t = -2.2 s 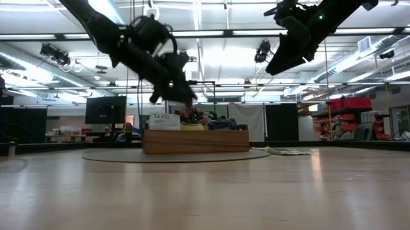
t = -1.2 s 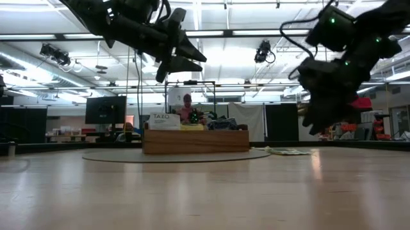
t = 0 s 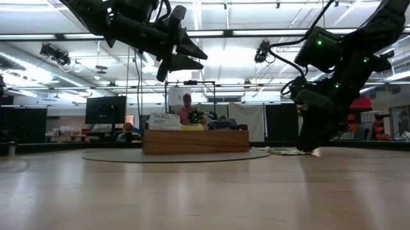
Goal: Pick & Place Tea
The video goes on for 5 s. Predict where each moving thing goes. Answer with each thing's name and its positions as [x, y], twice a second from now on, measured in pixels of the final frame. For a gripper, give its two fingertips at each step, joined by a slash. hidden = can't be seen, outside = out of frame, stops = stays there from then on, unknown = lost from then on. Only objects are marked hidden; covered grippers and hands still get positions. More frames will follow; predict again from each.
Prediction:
yellow-green tea packet: [289, 152] [286, 151] [285, 145] [288, 131] [275, 104] [254, 75] [238, 61] [230, 58] [224, 59] [224, 56] [220, 72]
robot's left gripper: [202, 66]/[206, 57] [202, 67]/[206, 58] [202, 67]/[206, 58] [204, 63]/[207, 53] [207, 54]/[208, 41] [210, 50]/[211, 37] [211, 47]/[212, 34] [214, 49]/[215, 37] [214, 54]/[215, 42] [217, 46]/[217, 46] [214, 61]/[214, 61]
robot's right gripper: [303, 156]/[309, 158] [301, 162]/[303, 162] [307, 155]/[307, 155] [303, 125]/[303, 125] [281, 88]/[281, 88] [262, 52]/[262, 52] [245, 47]/[245, 47] [237, 47]/[237, 47] [234, 43]/[234, 43] [234, 43]/[234, 43] [240, 24]/[241, 32]

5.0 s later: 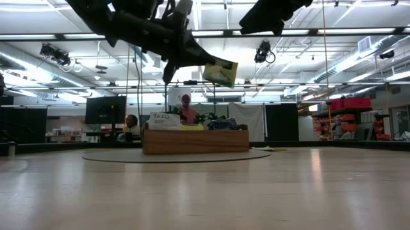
yellow-green tea packet: [220, 72] [208, 80] [194, 102] [192, 113] [192, 120] [192, 121] [192, 127] [192, 132] stops
robot's left gripper: [214, 61]/[214, 61] [201, 70]/[201, 70] [186, 92]/[186, 92] [187, 105]/[187, 105] [186, 111]/[186, 111] [187, 111]/[187, 111] [185, 113]/[190, 110] [190, 75]/[193, 68] [173, 54]/[175, 48] [155, 50]/[157, 44] [138, 49]/[141, 43]
robot's right gripper: [240, 24]/[241, 32] [246, 32]/[248, 41] [250, 38]/[252, 46] [251, 41]/[253, 49] [250, 43]/[253, 50] [252, 44]/[254, 51] [252, 44]/[254, 51] [250, 41]/[252, 50] [267, 65]/[271, 73] [281, 106]/[285, 109] [273, 108]/[277, 111]

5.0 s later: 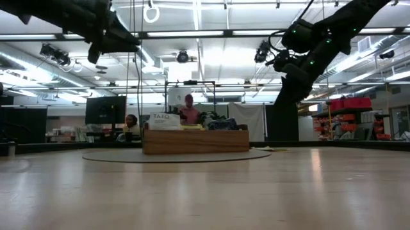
yellow-green tea packet: [270, 149] [270, 149] [270, 149] [270, 149] [270, 149] [269, 148] [266, 141] [264, 119] [254, 96] [234, 79] [209, 79]
robot's left gripper: [138, 49]/[141, 43] [116, 58]/[117, 51] [111, 77]/[113, 70] stops
robot's right gripper: [273, 108]/[277, 111] [271, 106]/[274, 108] [272, 131]/[274, 132] [264, 141]/[264, 141] [268, 147]/[267, 146] [267, 149]/[267, 148] [268, 139]/[268, 139] [276, 112]/[276, 112] [266, 87]/[266, 87] [246, 69]/[246, 69] [220, 70]/[220, 70]

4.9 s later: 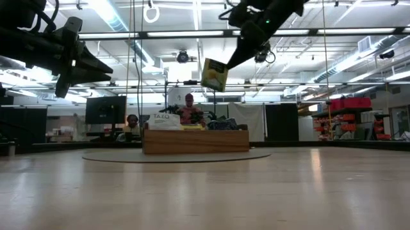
yellow-green tea packet: [215, 75] [198, 91] [195, 110] [197, 117] [194, 117] [196, 125] [197, 126] [196, 129] [195, 133] stops
robot's right gripper: [227, 67]/[227, 67] [210, 81]/[210, 81] [207, 100]/[207, 100] [209, 105]/[209, 105] [206, 104]/[206, 104] [208, 116]/[208, 116] [208, 114]/[208, 114] [205, 113]/[205, 113] [202, 111]/[203, 111] [204, 88]/[207, 92] [232, 93]/[236, 100]

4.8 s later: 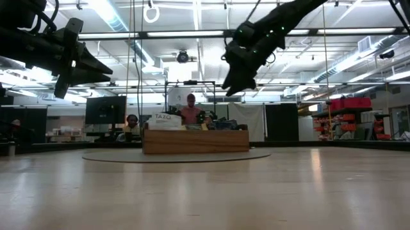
yellow-green tea packet: [245, 148] [245, 148] [245, 148] [245, 148] [246, 147] [252, 145] [253, 135] [251, 118] [237, 92] [214, 76] [197, 82]
robot's right gripper: [222, 87]/[226, 94] [251, 115]/[255, 118] [252, 136]/[254, 135] [245, 144]/[249, 143] [248, 148]/[249, 147] [254, 148]/[254, 148] [257, 130]/[257, 130] [255, 115]/[255, 115] [240, 86]/[240, 86] [218, 68]/[218, 68] [202, 79]/[202, 79]

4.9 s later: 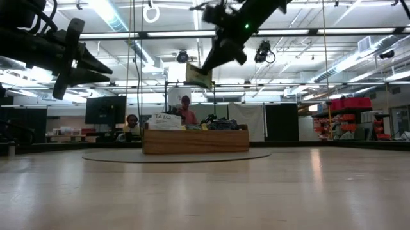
yellow-green tea packet: [199, 76] [193, 106] [194, 116] [195, 124] [195, 129] stops
robot's left gripper: [110, 78]/[112, 72] [110, 78]/[113, 71] [110, 78]/[113, 71] [110, 78]/[112, 72] [110, 78]/[112, 72] [110, 78]/[112, 72] [111, 77]/[113, 70] [112, 72]/[114, 66] [113, 68]/[115, 62] [115, 59]/[116, 54] [116, 52]/[115, 46]
robot's right gripper: [204, 70]/[204, 70] [197, 97]/[197, 97] [199, 105]/[199, 105] [196, 114]/[196, 114] [196, 117]/[195, 115] [192, 109]/[193, 104] [183, 71]/[186, 80] [198, 31]/[200, 40] outside/[208, 2] outside/[254, 8] [286, 18]/[283, 31]

